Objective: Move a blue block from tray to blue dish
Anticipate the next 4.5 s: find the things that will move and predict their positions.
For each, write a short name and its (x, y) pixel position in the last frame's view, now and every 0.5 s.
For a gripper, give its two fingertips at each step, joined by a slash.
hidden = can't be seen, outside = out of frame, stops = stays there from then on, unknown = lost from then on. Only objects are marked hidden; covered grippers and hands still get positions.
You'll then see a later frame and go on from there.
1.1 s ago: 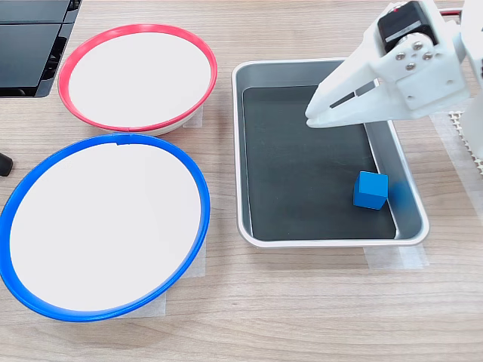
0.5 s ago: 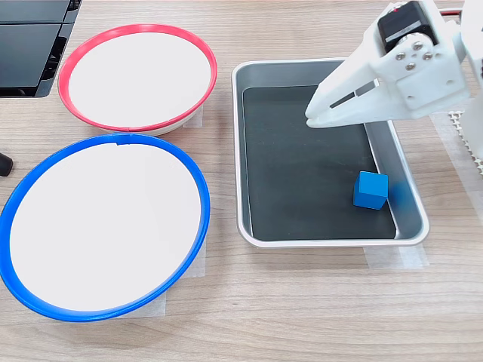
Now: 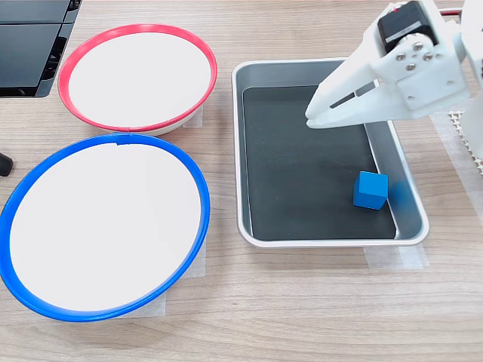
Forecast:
blue block: (371, 190) (371, 190) (371, 190) (337, 177) (157, 193) (99, 237) (95, 247) stops
white robot gripper: (306, 116)/(308, 125) (359, 127)/(362, 124) (371, 207)/(372, 177) (330, 197)/(338, 168) (136, 203)/(175, 186) (60, 172)/(113, 167) (188, 127)/(212, 130) (293, 100)/(294, 109) (300, 102)/(301, 112) (306, 104)/(307, 114)

